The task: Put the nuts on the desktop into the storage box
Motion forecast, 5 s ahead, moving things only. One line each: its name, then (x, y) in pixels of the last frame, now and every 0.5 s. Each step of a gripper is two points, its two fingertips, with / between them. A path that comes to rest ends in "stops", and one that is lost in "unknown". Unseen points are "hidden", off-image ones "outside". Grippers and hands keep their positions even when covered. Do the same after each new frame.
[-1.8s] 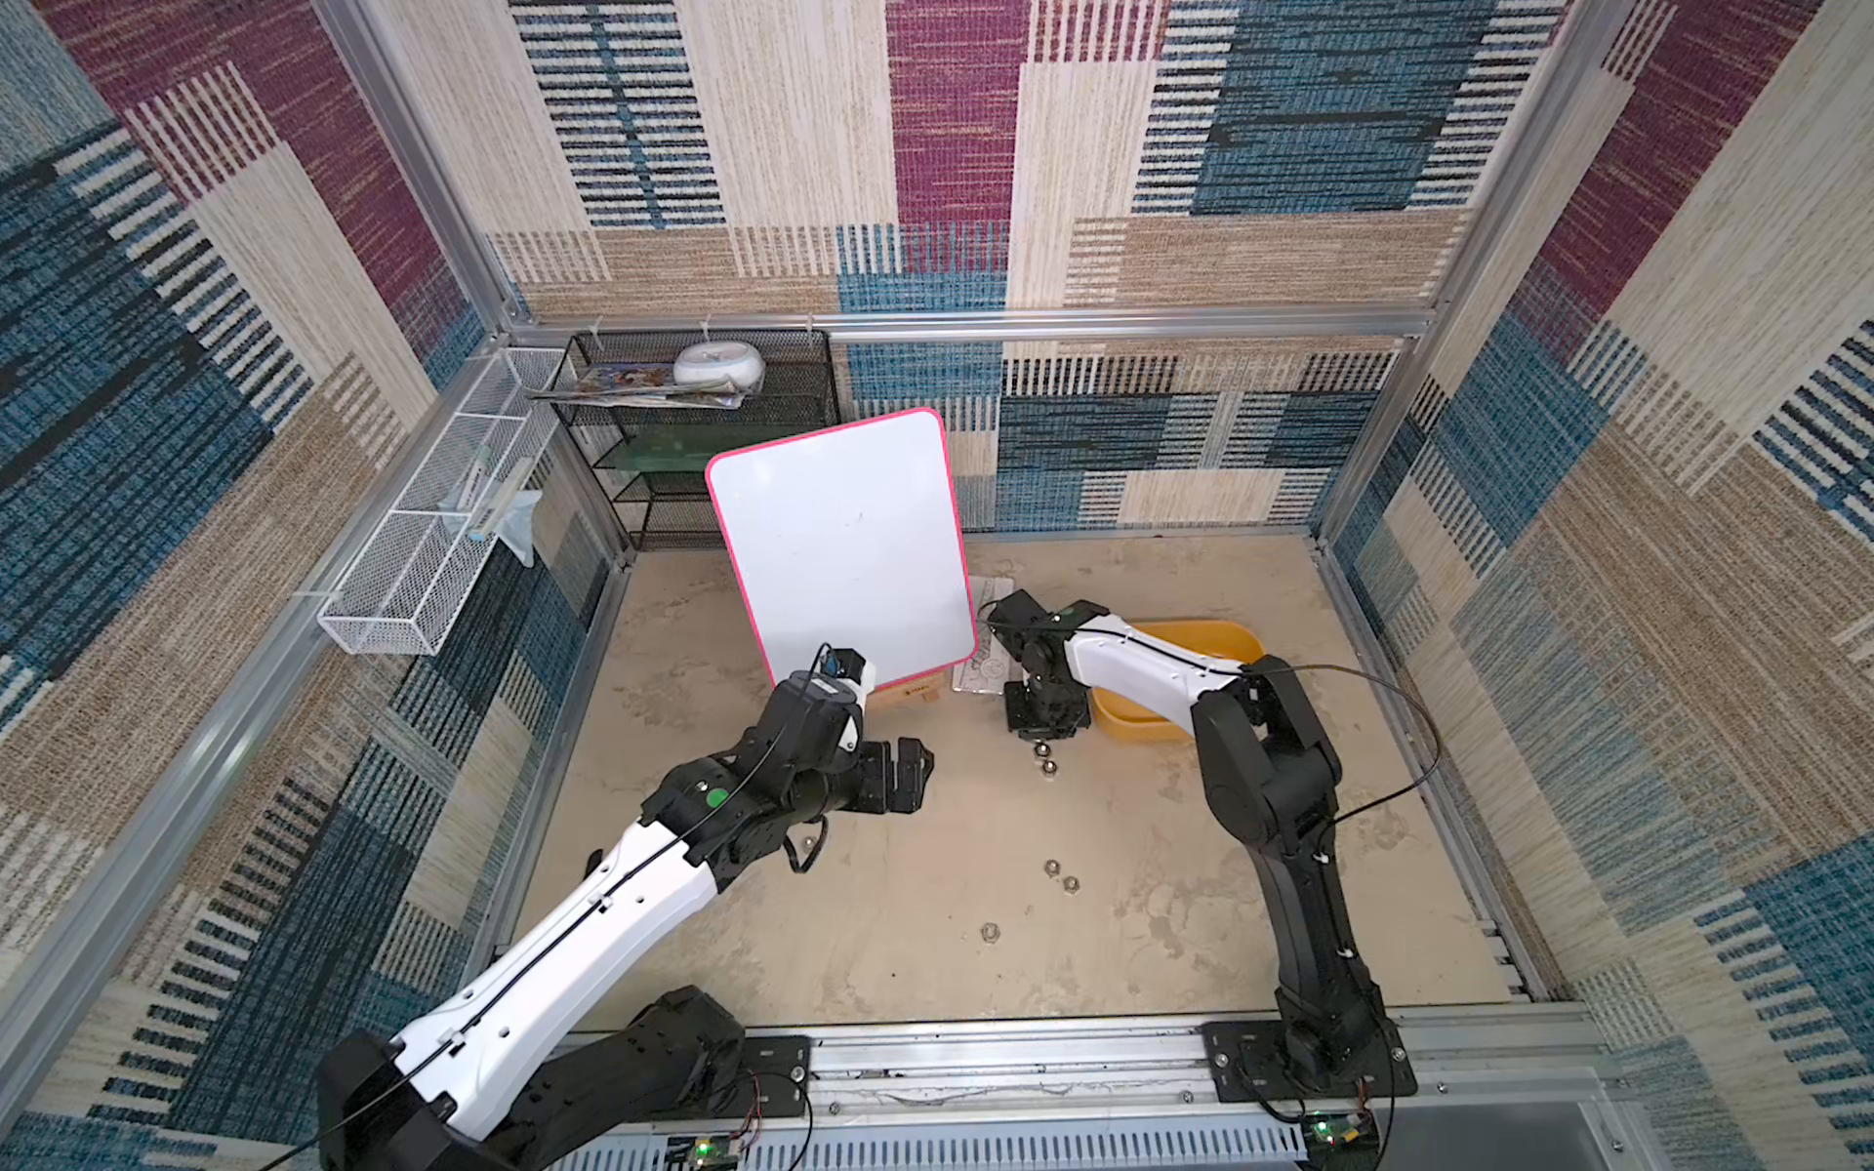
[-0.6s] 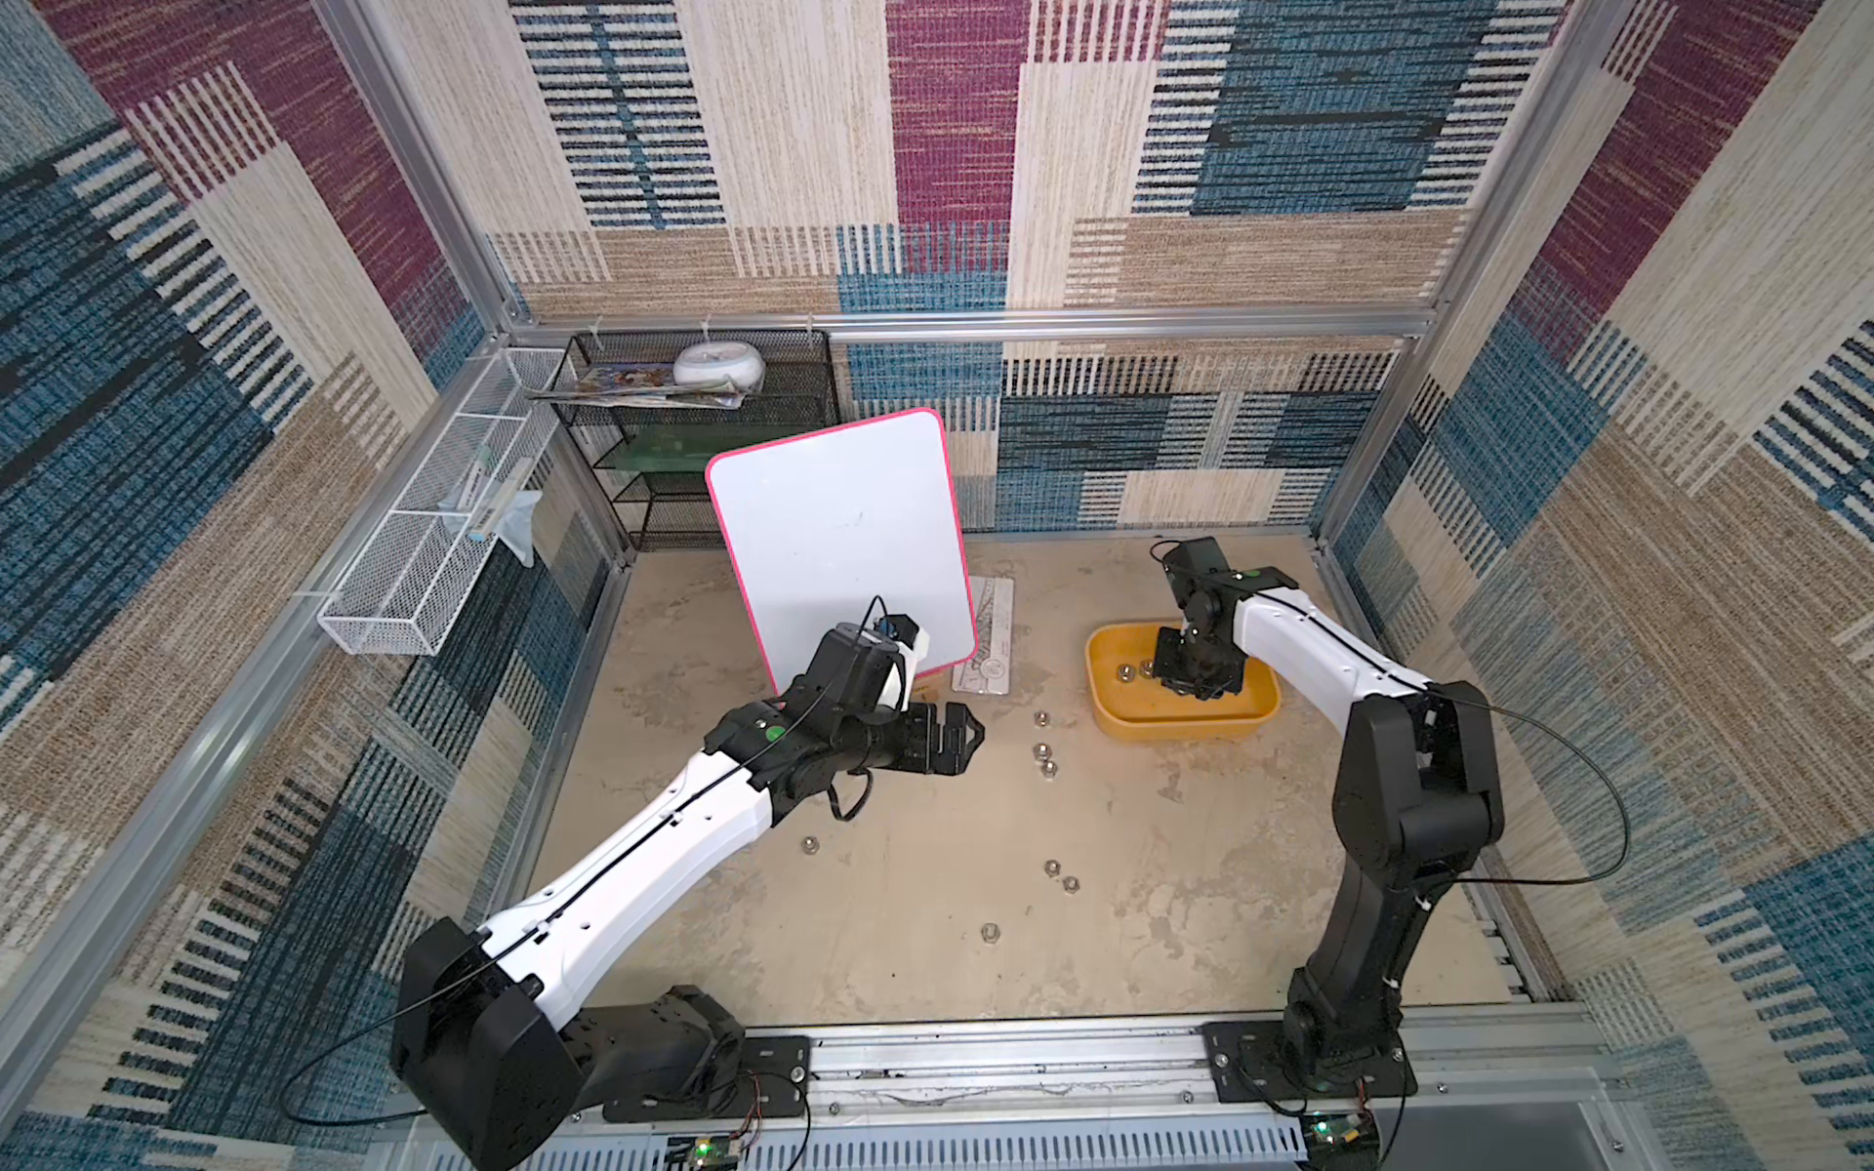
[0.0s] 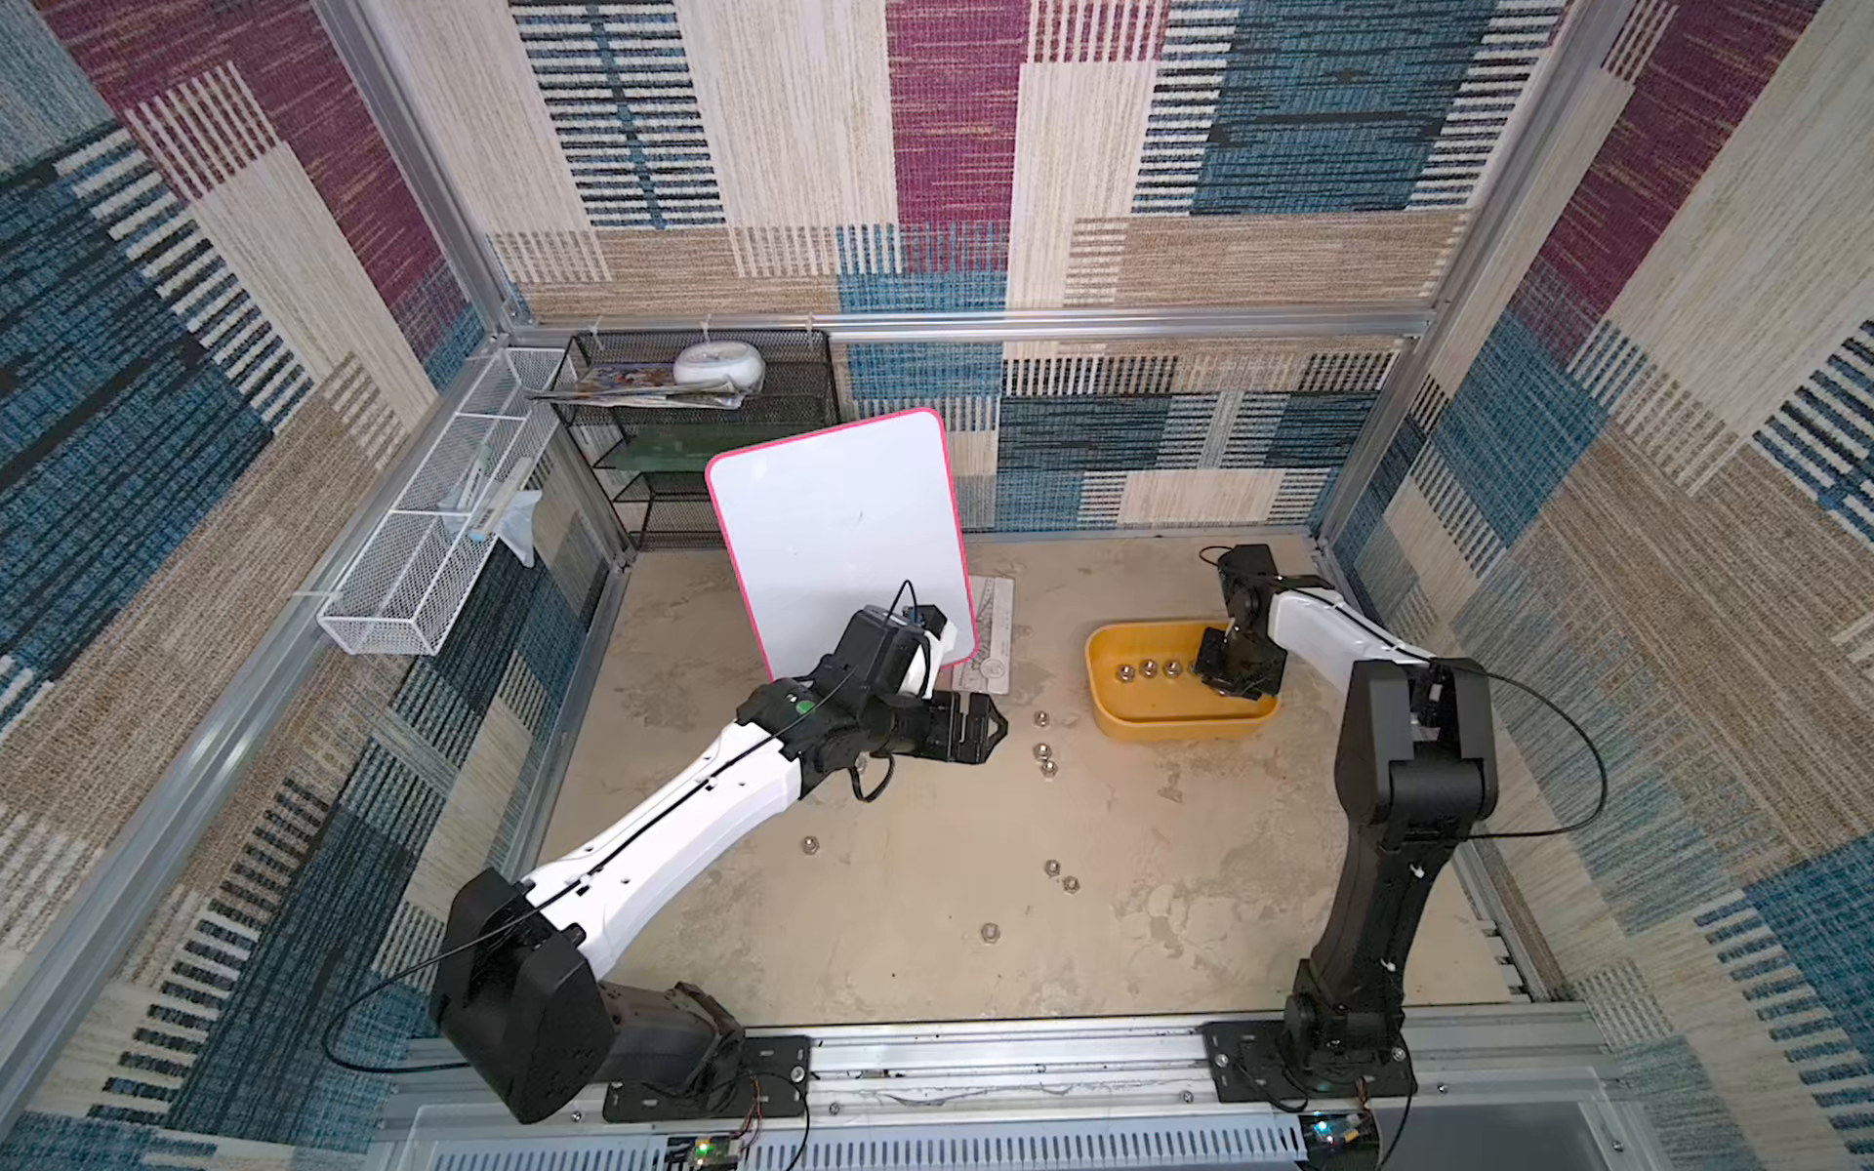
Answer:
robot's left gripper: (936, 722)/(1006, 729) (942, 720)/(1012, 726) (940, 722)/(1010, 729) (904, 736)/(977, 741) (858, 763)/(934, 762) (841, 774)/(919, 768) (840, 773)/(917, 766) (840, 772)/(916, 766) (855, 769)/(930, 764) (887, 748)/(960, 744) (906, 732)/(978, 731)
robot's right gripper: (1214, 685)/(1233, 691) (1216, 685)/(1237, 690) (1213, 663)/(1240, 671) (1114, 651)/(1143, 655) (1039, 682)/(1066, 682) (1029, 714)/(1056, 712) (1029, 723)/(1054, 721) (1034, 718)/(1050, 717) (1052, 672)/(1067, 672) (1155, 672)/(1171, 674) (1196, 689)/(1212, 692)

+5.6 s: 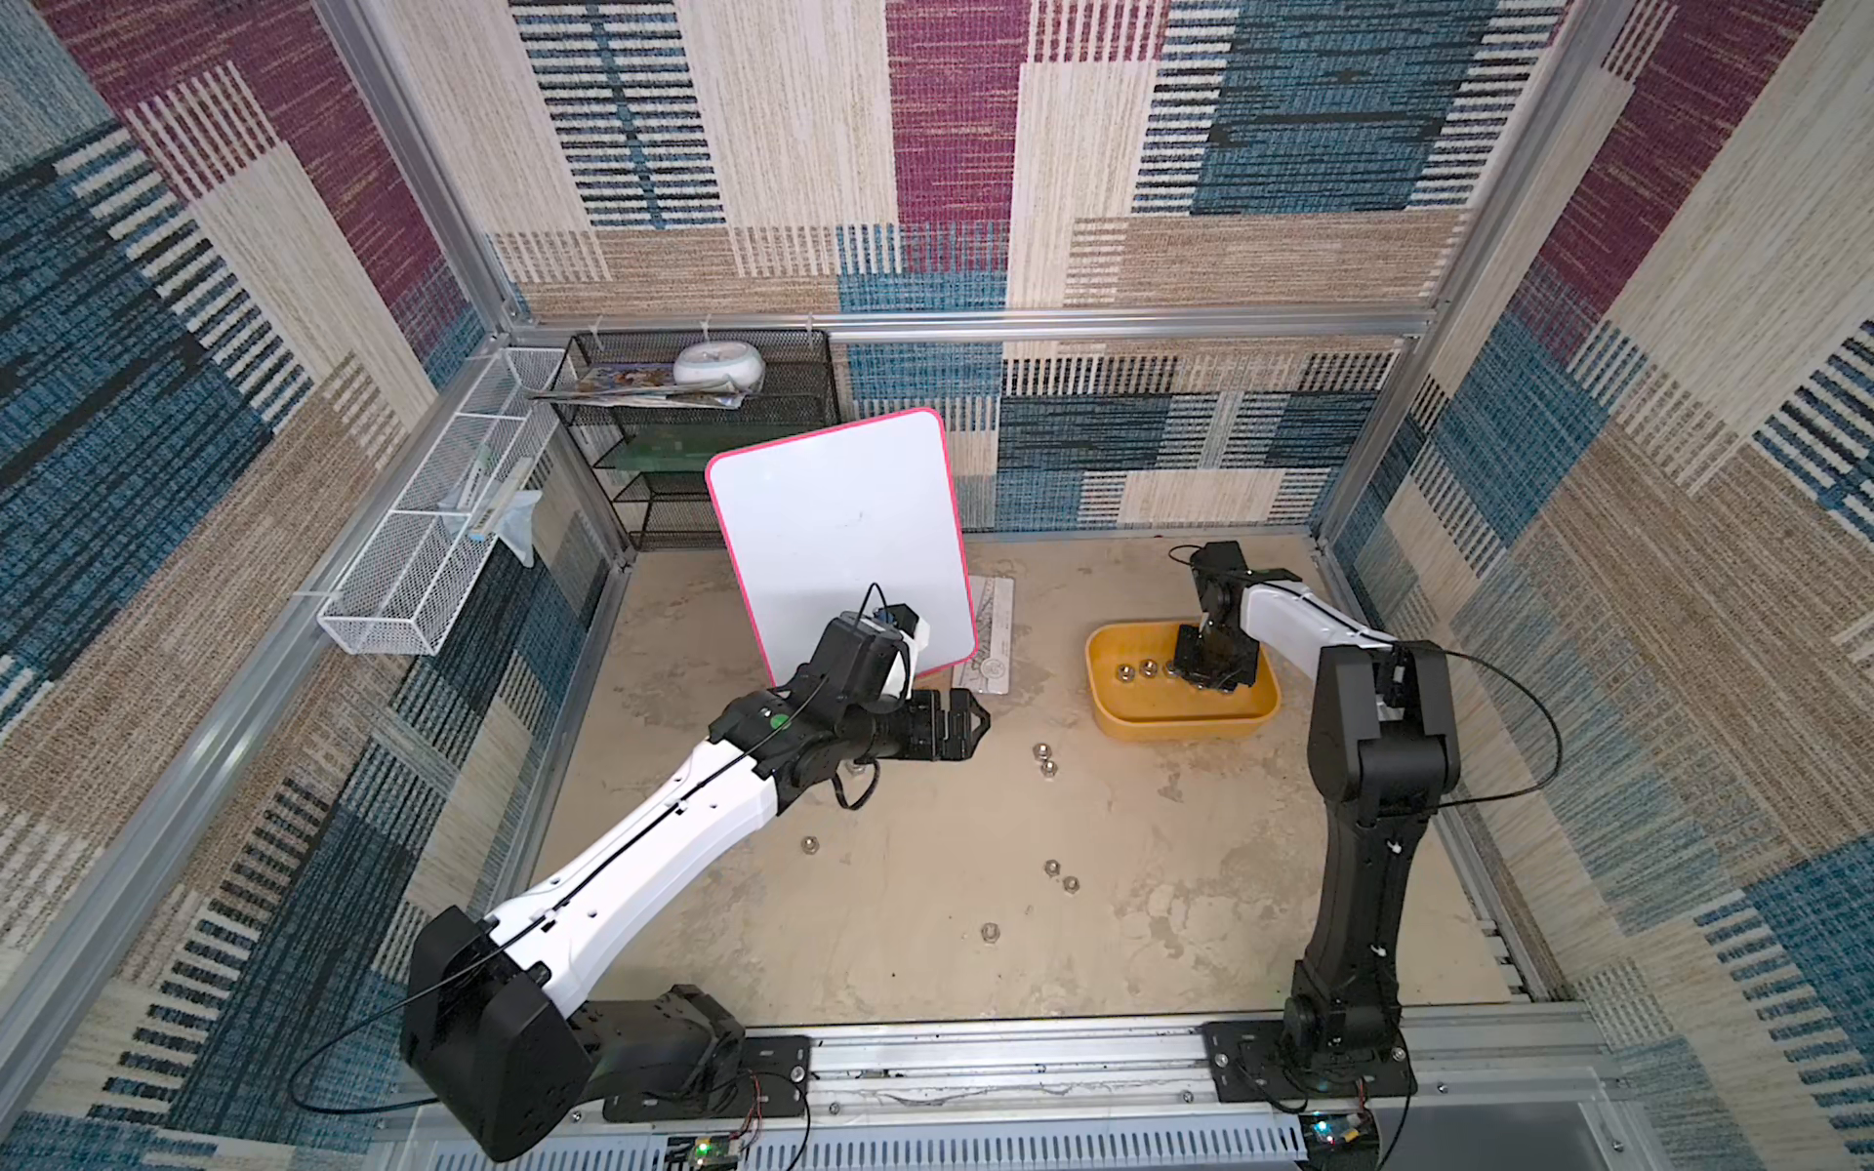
robot's left gripper: (917, 723)/(989, 722) (915, 726)/(986, 726) (880, 741)/(955, 738) (850, 764)/(927, 758) (841, 777)/(918, 771) (841, 777)/(918, 770) (855, 768)/(931, 762) (890, 746)/(964, 743) (909, 724)/(982, 724) stops
robot's right gripper: (1194, 680)/(1210, 684) (1195, 666)/(1218, 672) (1128, 653)/(1154, 656) (1028, 706)/(1056, 704) (1029, 747)/(1058, 744) (1031, 752)/(1052, 749) (1037, 716)/(1054, 715) (1120, 661)/(1137, 662) (1171, 681)/(1187, 683) stops

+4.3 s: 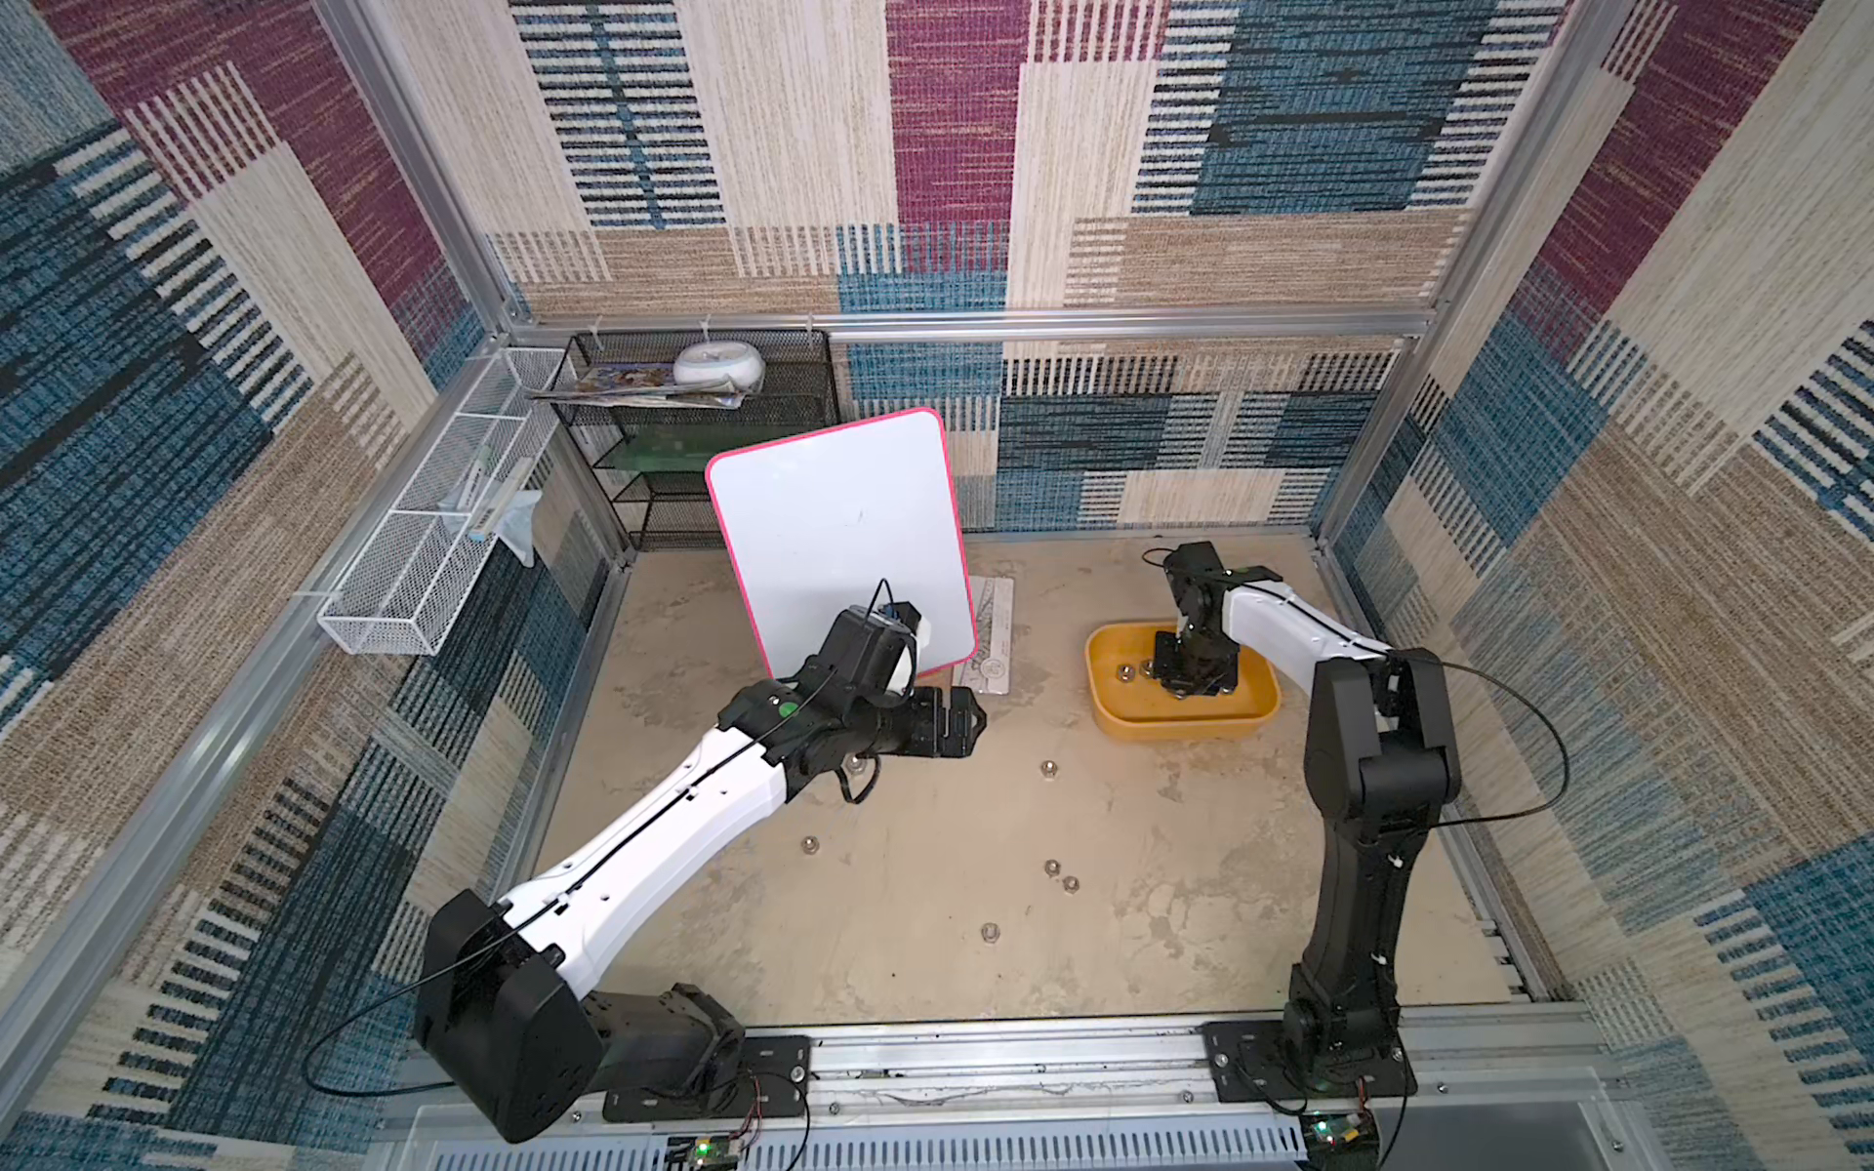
robot's left gripper: (911, 720)/(985, 721) (911, 720)/(984, 721) (910, 720)/(984, 721) (898, 734)/(972, 735) (871, 760)/(946, 758) (859, 776)/(935, 774) (856, 778)/(932, 775) (857, 779)/(933, 775) (868, 765)/(944, 762) (894, 739)/(968, 738) (905, 724)/(979, 727)
robot's right gripper: (1173, 688)/(1189, 690) (1170, 685)/(1187, 687) (1170, 671)/(1194, 674) (1123, 663)/(1149, 665) (1042, 720)/(1067, 719) (1036, 763)/(1064, 760) (1031, 771)/(1054, 767) (1036, 766)/(1050, 764) (1065, 700)/(1079, 700) (1137, 679)/(1152, 679) (1148, 685)/(1162, 686)

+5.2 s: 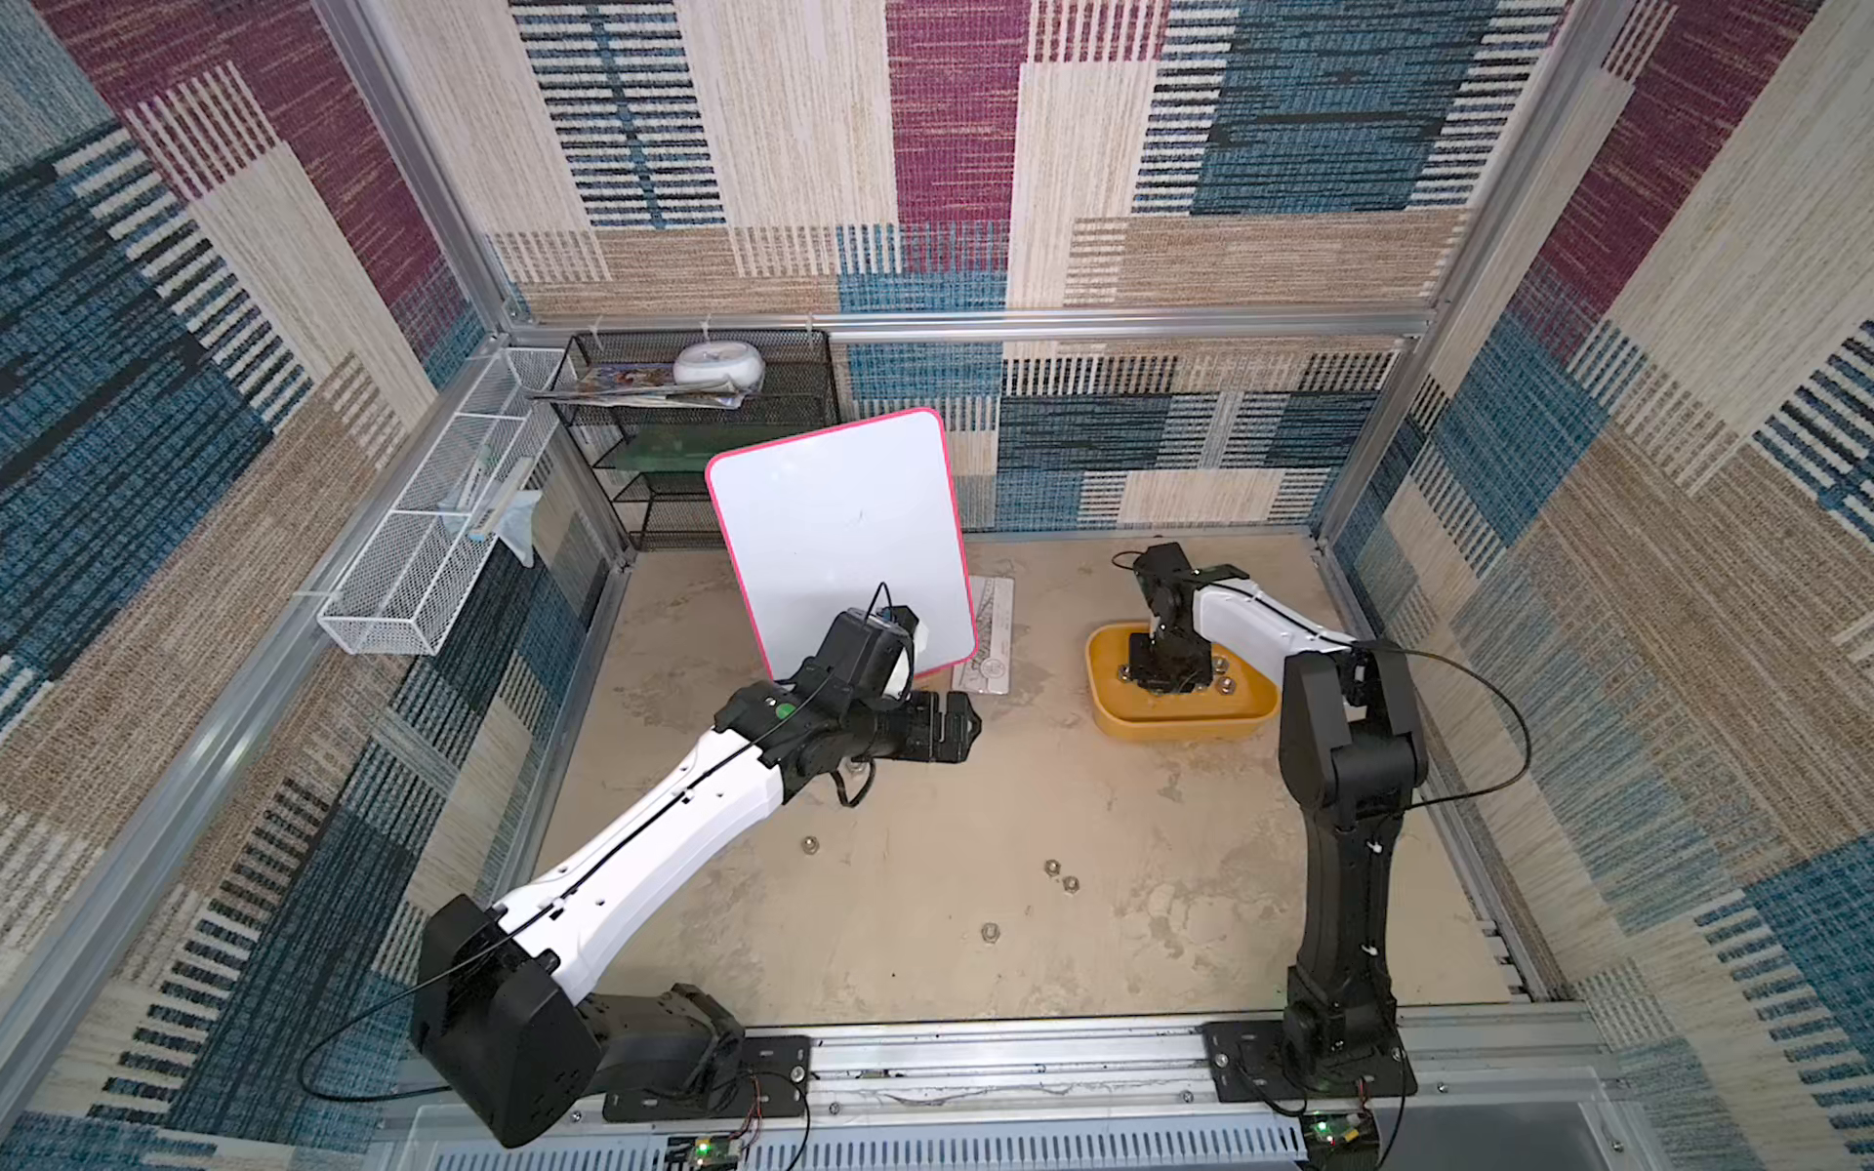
robot's left gripper: (905, 724)/(979, 727) (901, 727)/(975, 729) (891, 739)/(965, 740) (867, 761)/(943, 761) (851, 787)/(928, 787) (855, 794)/(930, 795) (853, 795)/(929, 796) (853, 795)/(929, 795) (868, 779)/(943, 779) (901, 740)/(975, 741) (915, 717)/(989, 719)
robot's right gripper: (1150, 687)/(1165, 689) (1144, 685)/(1165, 686) (1134, 659)/(1160, 661) (1071, 718)/(1099, 716) (1038, 818)/(1067, 815) (1041, 859)/(1069, 858) (1035, 871)/(1061, 870) (1038, 860)/(1054, 859) (1068, 756)/(1084, 757) (1127, 689)/(1143, 691) (1129, 690)/(1144, 691)

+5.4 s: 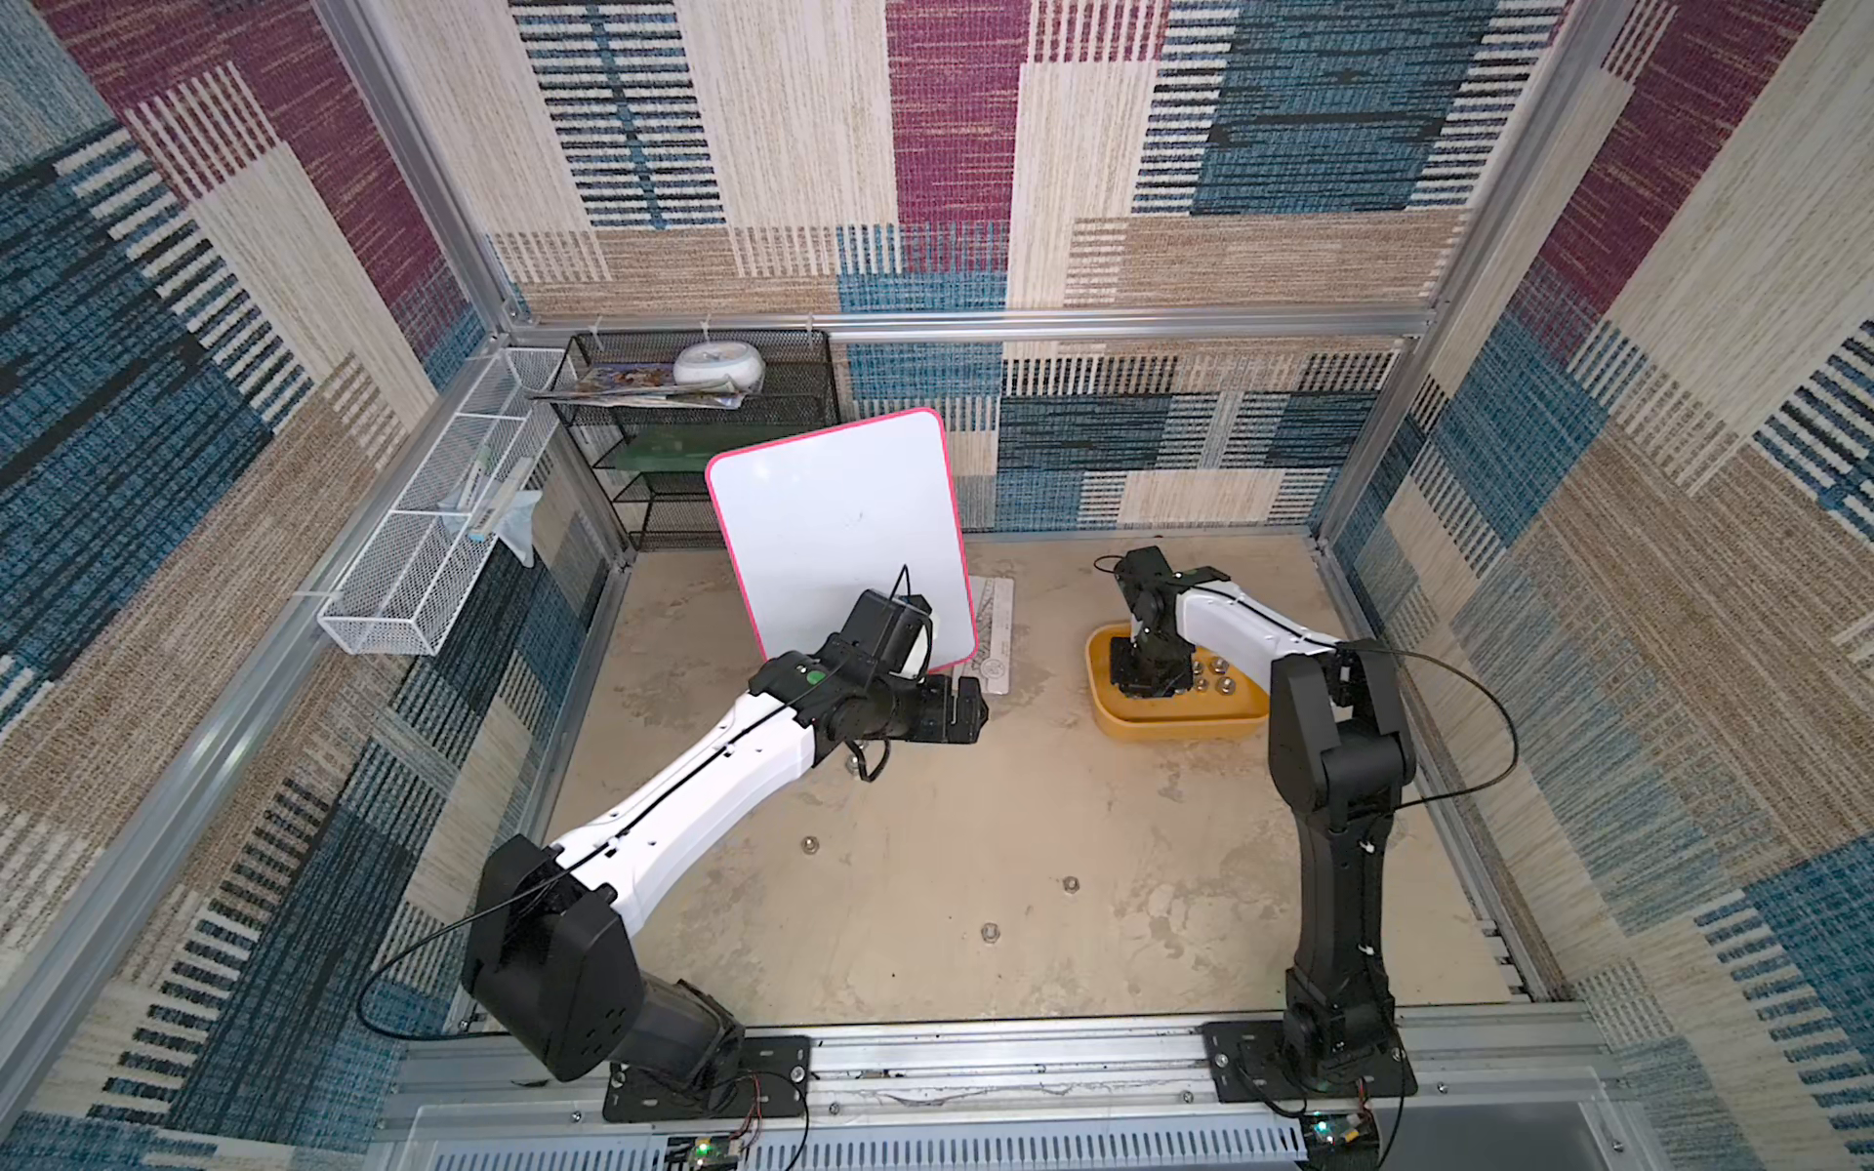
yellow storage box: (1180, 679) (1180, 679) (1180, 679) (1162, 697) (1098, 741) (1028, 773) (1007, 776) stops
metal nut: (1224, 685) (1224, 685) (1224, 685) (1206, 703) (1151, 747) (1086, 785) (1069, 787) hidden hidden hidden hidden
metal nut: (1200, 685) hidden hidden (1183, 703) (1124, 744) (1060, 782) (1043, 785) hidden (1043, 785) hidden hidden
metal nut: hidden hidden hidden (1160, 703) (1101, 744) (1034, 779) (1016, 782) hidden (1016, 782) (1016, 782) hidden
robot's left gripper: (913, 714)/(986, 715) (911, 713)/(984, 713) (905, 720)/(978, 720) (884, 733)/(959, 734) (844, 750)/(922, 749) (784, 784)/(866, 775) (762, 801)/(846, 788) (794, 794)/(874, 779) (833, 787)/(908, 774) (840, 805)/(915, 802) (840, 814)/(914, 810)
robot's right gripper: (1130, 692)/(1145, 693) (1127, 680)/(1150, 682) (1136, 705)/(1154, 706) (1084, 728)/(1101, 728) (1009, 765)/(1027, 764) (935, 800)/(953, 798) (917, 807)/(938, 803) (988, 782)/(1015, 776) (1057, 825)/(1088, 825) (1072, 876)/(1102, 879) (1059, 884)/(1084, 885)

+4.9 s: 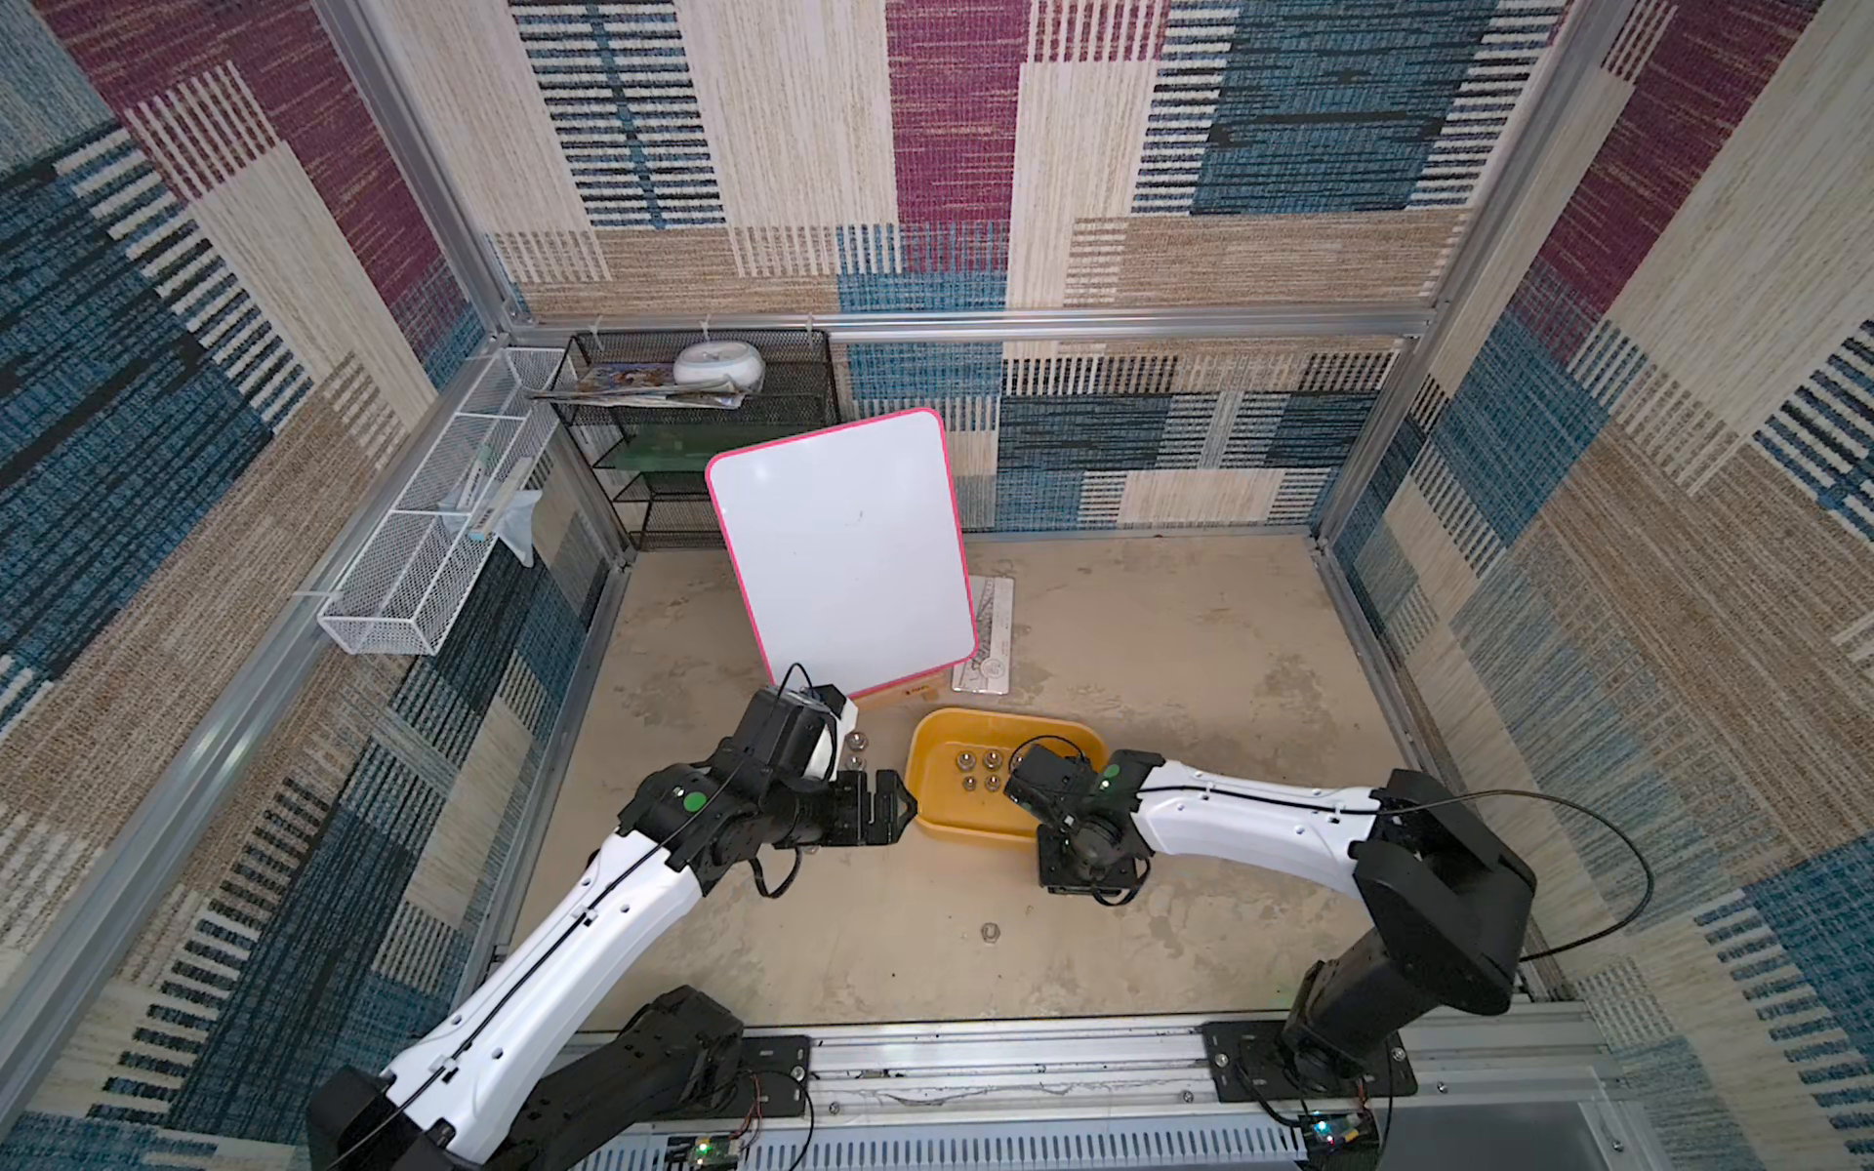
robot's left gripper: (840, 813)/(915, 808) (837, 818)/(913, 814) (836, 817)/(911, 813) (831, 814)/(907, 810) (790, 813)/(871, 804) (764, 825)/(848, 811) (757, 831)/(841, 815) (756, 832)/(840, 815) (757, 839)/(840, 823) (795, 874)/(871, 859) (808, 930)/(881, 913)
robot's right gripper: (1058, 882)/(1084, 883) (1061, 886)/(1085, 886) (1064, 879)/(1080, 879) (1036, 831)/(1055, 831) (965, 760)/(982, 759) (936, 753)/(951, 749) (937, 758)/(952, 755) (931, 756)/(952, 751) (956, 779)/(978, 774) (978, 866)/(1002, 861) (982, 920)/(1008, 915)

